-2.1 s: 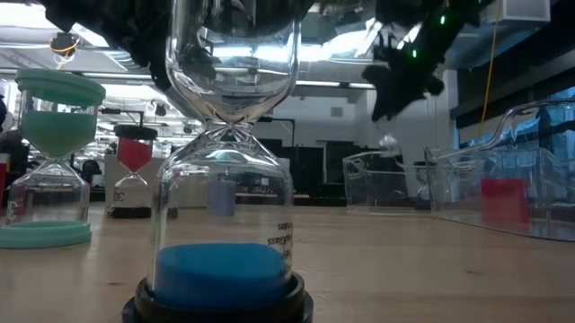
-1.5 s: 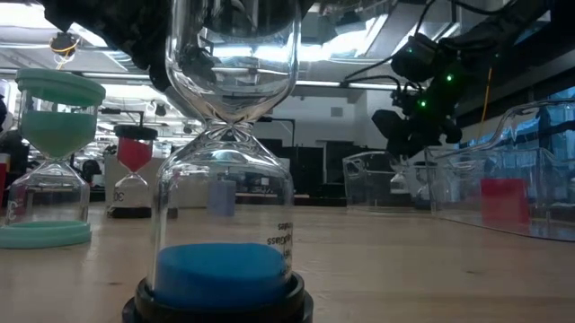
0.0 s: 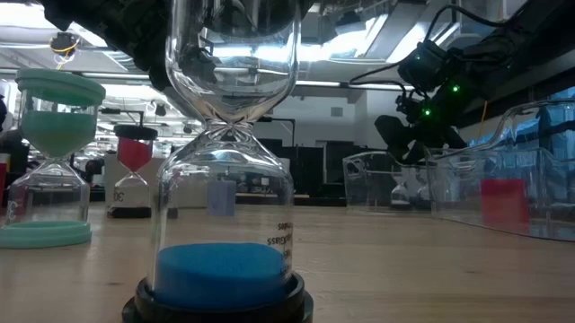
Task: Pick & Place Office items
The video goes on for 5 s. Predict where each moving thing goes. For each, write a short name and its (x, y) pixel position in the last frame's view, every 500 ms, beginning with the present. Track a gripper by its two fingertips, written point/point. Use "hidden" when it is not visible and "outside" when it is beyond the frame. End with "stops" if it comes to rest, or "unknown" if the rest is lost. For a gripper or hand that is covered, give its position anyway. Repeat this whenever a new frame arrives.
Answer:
lavender rectangular block: (221, 197) (221, 197) (221, 197) (221, 197) (221, 197) (219, 197) (213, 195) (211, 190) (239, 152) (285, 105) hidden
robot's left gripper: (208, 86)/(207, 76) (208, 86)/(208, 75) (226, 85)/(219, 70) (237, 137)/(221, 142) (236, 134)/(219, 131) (231, 167)/(208, 165) (225, 181)/(205, 182) (227, 177)/(211, 180) (243, 139)/(230, 143) (297, 51)/(298, 51) outside
robot's right gripper: (385, 162)/(404, 164) (371, 135)/(394, 138) (362, 119)/(382, 124) (358, 113)/(376, 120) (358, 113)/(377, 120) (357, 112)/(376, 119) (357, 113)/(376, 119) (357, 113)/(376, 119) (357, 113)/(376, 119) (342, 81)/(354, 91) (335, 37)/(342, 51)

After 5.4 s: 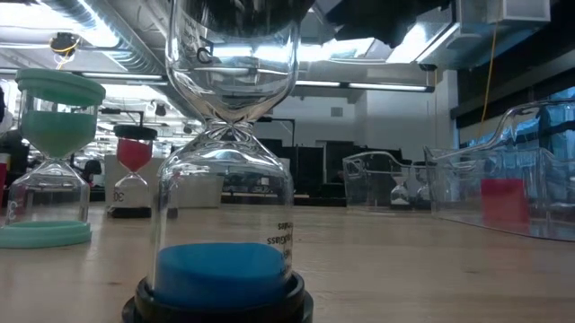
robot's left gripper: outside outside outside (310, 3)/(311, 1) (264, 0)/outside (249, 4)/outside (244, 5)/outside (242, 6)/outside (235, 22)/(232, 13) (234, 23)/(231, 14) (230, 28)/(228, 18)
robot's right gripper: (329, 17)/(336, 36) (330, 20)/(337, 39) (329, 17)/(337, 37) (343, 41)/(349, 65) outside/(368, 41) outside outside/(424, 12) outside/(455, 20) outside outside outside

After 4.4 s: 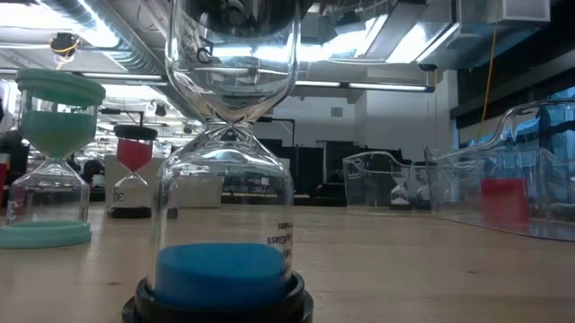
robot's left gripper: (234, 23)/(231, 13) (230, 28)/(228, 18) (229, 30)/(227, 19) (228, 31)/(226, 20) (229, 32)/(228, 23) (233, 23)/(229, 14) outside outside outside outside outside

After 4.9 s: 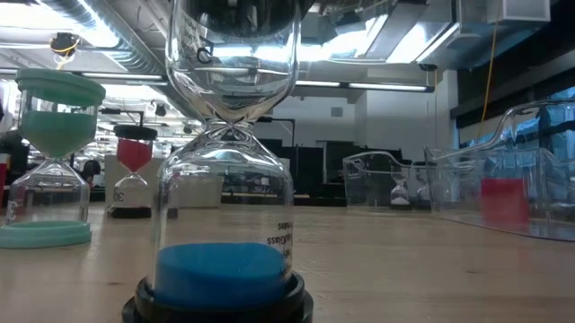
robot's left gripper: outside (242, 36)/(242, 33) (208, 104)/(210, 104) (186, 154)/(189, 155) (180, 161)/(182, 161) (163, 168)/(164, 168) (158, 170)/(160, 170) (175, 147)/(179, 147) (202, 102)/(203, 97) (195, 47)/(192, 34) (185, 29)/(181, 15)
robot's right gripper: outside outside (383, 4)/(393, 11) (381, 12)/(391, 18) (380, 12)/(390, 18) (380, 11)/(391, 18) (380, 12)/(391, 18) (395, 4)/(402, 21) outside outside/(458, 44) outside

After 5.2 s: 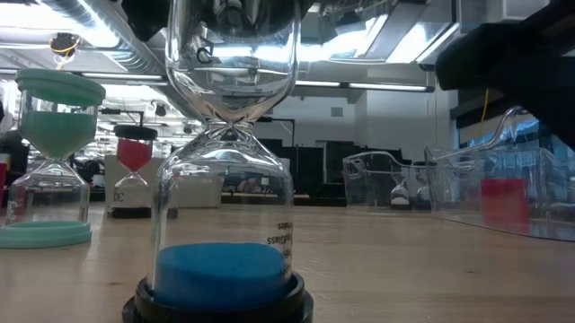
lavender rectangular block: hidden hidden hidden hidden hidden hidden hidden hidden hidden (521, 65) (454, 13)
robot's left gripper: (182, 25)/(177, 11) (178, 20)/(172, 6) (180, 22)/(174, 8) (179, 21)/(173, 7) (175, 16)/(166, 1) stops
robot's right gripper: outside outside outside outside outside outside outside outside outside (552, 76)/(491, 87) (448, 9)/(428, 23)

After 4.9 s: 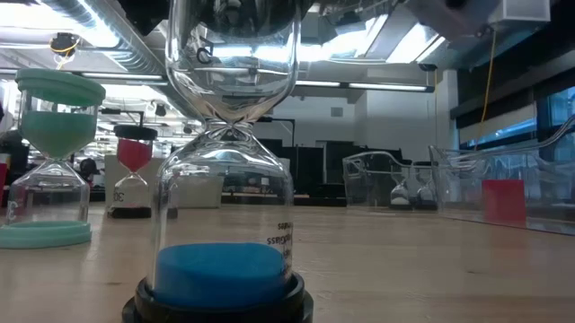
lavender rectangular block: (452, 7) (469, 51) (527, 130) (540, 153) (544, 165) (547, 189) (548, 203) (548, 212) stops
robot's left gripper: (175, 16)/(166, 0) (175, 15)/outside (175, 16)/(166, 0) (175, 16)/(166, 0) (175, 16)/(166, 0) (175, 16)/(166, 0) (174, 13)/outside (174, 13)/outside (189, 0)/outside (187, 24)/outside (139, 79)/(118, 60)
robot's right gripper: (451, 10)/(427, 24) (465, 84)/(471, 82) (533, 148)/(535, 133) (548, 168)/(548, 154) (543, 178)/(551, 173) (543, 197)/(552, 190) (538, 208)/(546, 202) (545, 195)/(555, 189) (418, 81)/(434, 89) (341, 16)/(357, 39) (285, 25)/(302, 48)

